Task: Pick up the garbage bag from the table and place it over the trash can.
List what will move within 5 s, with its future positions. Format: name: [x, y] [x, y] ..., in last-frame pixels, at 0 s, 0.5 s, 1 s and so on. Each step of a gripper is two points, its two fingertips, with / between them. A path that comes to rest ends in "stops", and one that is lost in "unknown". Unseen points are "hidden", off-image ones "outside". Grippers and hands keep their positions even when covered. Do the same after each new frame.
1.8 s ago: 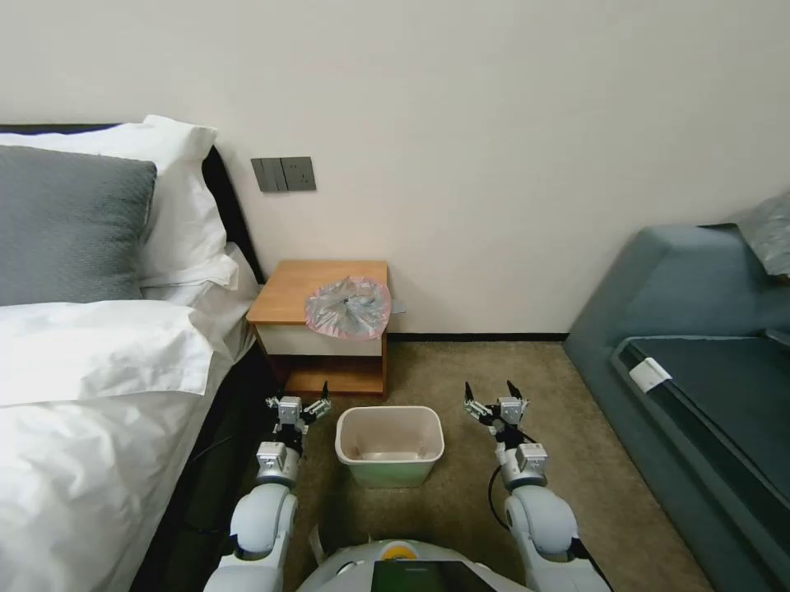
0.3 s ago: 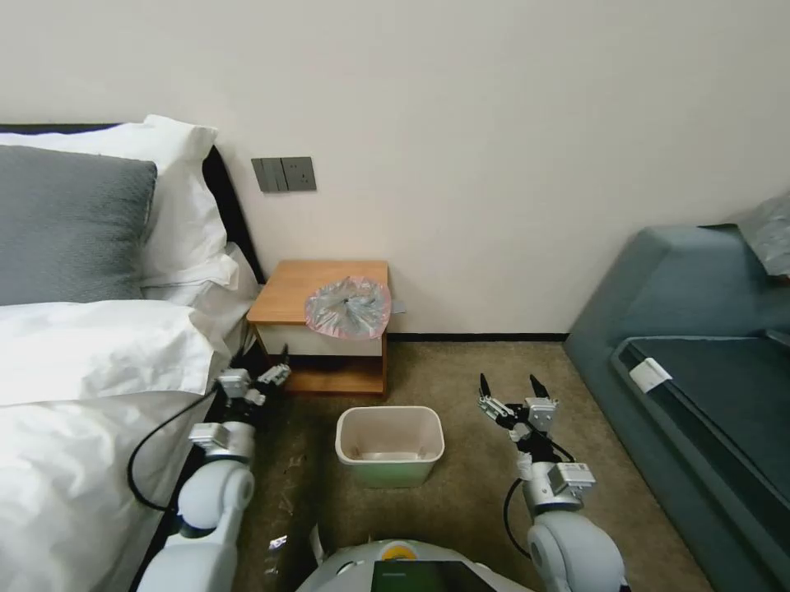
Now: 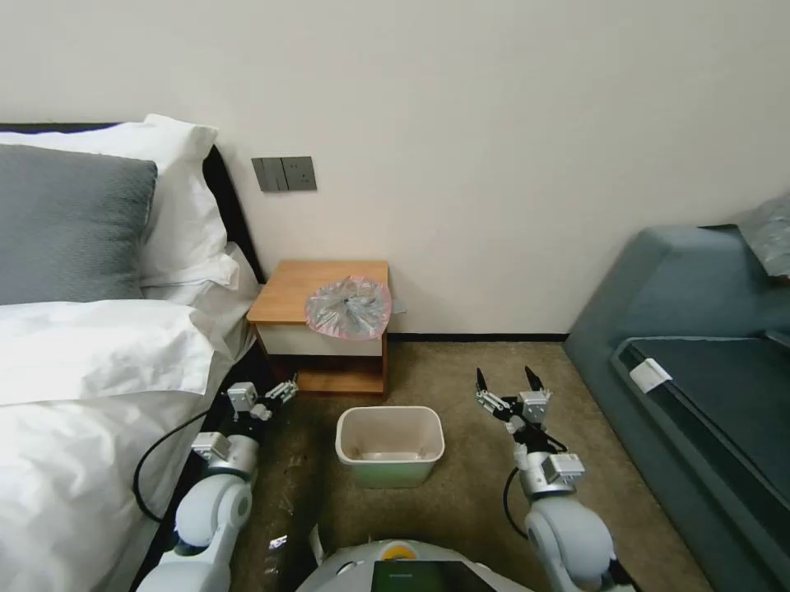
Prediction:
gray garbage bag with pink rim: [349, 308] [349, 308] [349, 308] [349, 308] [350, 309] [351, 311] [353, 313] [355, 322] [357, 368] [359, 428] [359, 435]
left gripper: [296, 371]/[264, 376] [300, 377]/[268, 385] [306, 380]/[274, 387] [307, 381]/[275, 389] [306, 381]/[276, 389] [302, 379]/[273, 387] [297, 377]/[269, 385] [293, 376]/[266, 383] stops
right gripper: [478, 368]/[526, 365] [459, 340]/[494, 312] [421, 329]/[438, 300] [405, 320]/[418, 294] [393, 313]/[401, 291] [395, 312]/[401, 297] [396, 311]/[400, 303] [399, 318]/[401, 316] [404, 361]/[407, 359] [402, 411]/[405, 409] [404, 420]/[407, 414]

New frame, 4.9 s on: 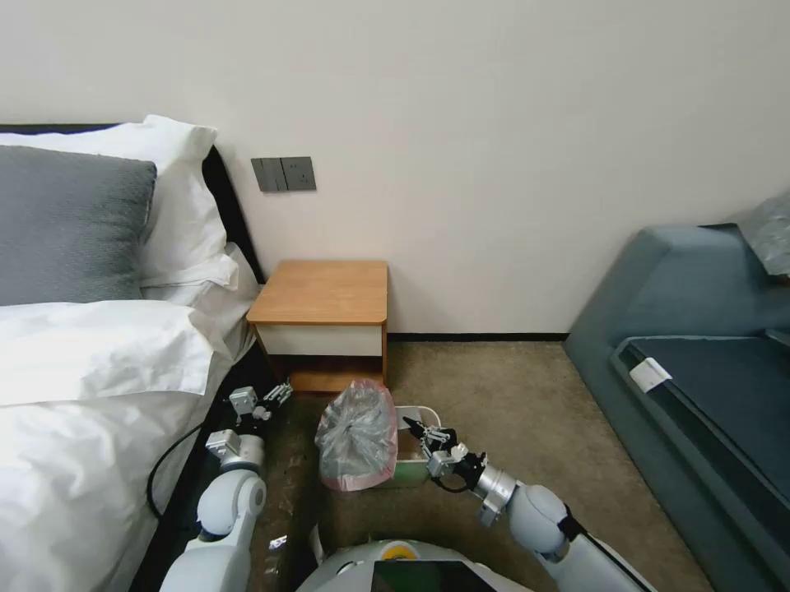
gray garbage bag with pink rim: [358, 435] [364, 435] [370, 435] [373, 435] [373, 435] [373, 435] [373, 436] [373, 437] [371, 437] [369, 437] [363, 414]
green and white trash can: [390, 445] [390, 445] [390, 445] [390, 445] [390, 445] [390, 445] [390, 445] [389, 445] [388, 444] [388, 443] [383, 418]
left gripper: [290, 372]/[264, 379] [296, 373]/[267, 381] [301, 375]/[270, 383] [317, 384]/[286, 392] [339, 400]/[309, 405] [360, 416]/[332, 418] [353, 419]/[335, 421] [347, 426]/[341, 427] [343, 423]/[337, 424] [339, 420]/[334, 422] [331, 395]/[326, 398]
right gripper: [402, 418]/[405, 416] [409, 425]/[418, 406] [416, 432]/[431, 397] [416, 429]/[437, 387] [412, 417]/[438, 375] [409, 406]/[439, 364] [407, 407]/[438, 364] [405, 408]/[437, 364] [403, 400]/[440, 356] [401, 391]/[443, 349] [400, 375]/[444, 341]

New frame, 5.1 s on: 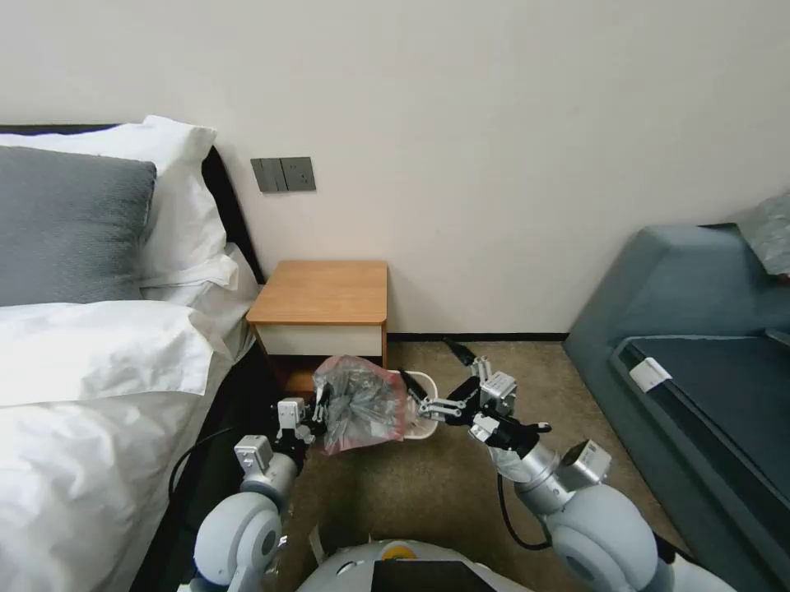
gray garbage bag with pink rim: [360, 403] [362, 401] [362, 400] [362, 400] [361, 399] [363, 396] [367, 392] [362, 388] stops
green and white trash can: [381, 406] [380, 403] [380, 403] [380, 402] [379, 402] [377, 403] [377, 402] [373, 395] [368, 389] stops
left gripper: [328, 384]/[323, 386] [331, 379]/[326, 381] [331, 378]/[326, 380] [331, 377]/[326, 380] [331, 376]/[326, 378] [329, 374]/[324, 376] [325, 373]/[320, 375] [320, 369]/[315, 371] stops
right gripper: [400, 369]/[443, 339] [380, 398]/[413, 355] [373, 386]/[400, 355] [372, 376]/[387, 360] [379, 367]/[384, 363] [396, 356]/[400, 353] [409, 352]/[414, 348] [400, 360]/[410, 355] [391, 368]/[406, 361] [384, 376]/[405, 370] [378, 383]/[406, 380]

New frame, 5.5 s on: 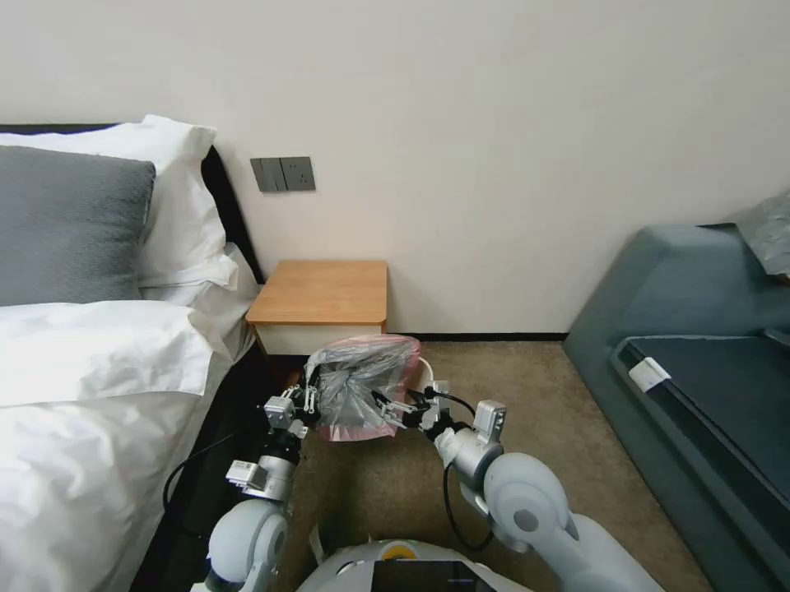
green and white trash can: [373, 391] [374, 391] [373, 390] [367, 386] [366, 382] [365, 377] [364, 374] [362, 371] [360, 369] [364, 373] [366, 375]
right gripper: [372, 391]/[406, 390] [369, 392]/[394, 392] [380, 392]/[385, 392] [390, 391]/[395, 392] [406, 387]/[411, 388] [423, 383]/[428, 383] [426, 389]/[441, 384] [425, 398]/[455, 386] [425, 407]/[468, 388] [411, 387]/[454, 360] [402, 376]/[442, 344]

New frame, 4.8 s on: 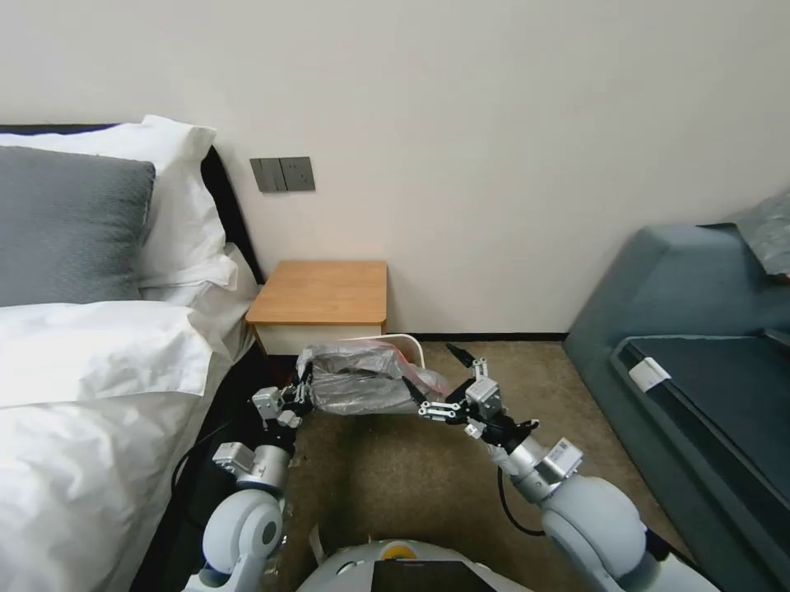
gray garbage bag with pink rim: [368, 379] [368, 379] [369, 379] [373, 377] [379, 369] [385, 363] [382, 359] [372, 364] [365, 366] [367, 368] [372, 375]
green and white trash can: [365, 375] [367, 375] [368, 375] [371, 375] [377, 371] [382, 366] [379, 361] [371, 367] [364, 368] [366, 369] [372, 378]
right gripper: [402, 375]/[446, 343] [405, 374]/[435, 349] [415, 369]/[425, 363] [425, 356]/[430, 354] [438, 339]/[442, 338] [448, 335]/[452, 333] [458, 340]/[462, 337] [469, 337]/[477, 334] [463, 321]/[489, 313] [440, 321]/[484, 307] [395, 336]/[428, 315]

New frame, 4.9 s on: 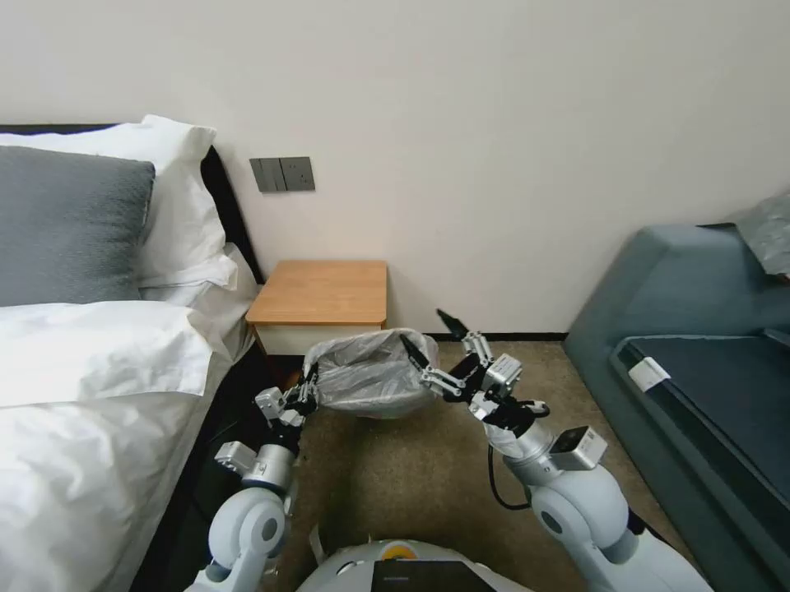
gray garbage bag with pink rim: [372, 372] [372, 386] [370, 389] [368, 389] [368, 389] [371, 391] [374, 396] [374, 396] [374, 396] [369, 395] [367, 396]
green and white trash can: [372, 375] [372, 389] [370, 392] [368, 391] [368, 392] [371, 393] [374, 398] [374, 398] [374, 398] [369, 396] [367, 397]
left gripper: [317, 361]/[312, 364] [321, 368]/[316, 370] [322, 368]/[317, 370] [321, 367]/[317, 369] [323, 368]/[318, 370] [327, 369]/[322, 371] [333, 371]/[328, 374] [335, 372]/[330, 375] [334, 373]/[329, 375] [324, 374]/[319, 377] [321, 376]/[316, 379]
right gripper: [400, 333]/[437, 308] [377, 350]/[391, 342] [373, 364]/[377, 361] [365, 375]/[368, 372] [354, 378]/[356, 375] [345, 382]/[347, 378] [340, 387]/[343, 381] [339, 389]/[341, 377] [336, 394]/[339, 373] [331, 396]/[336, 375] [337, 393]/[343, 370]

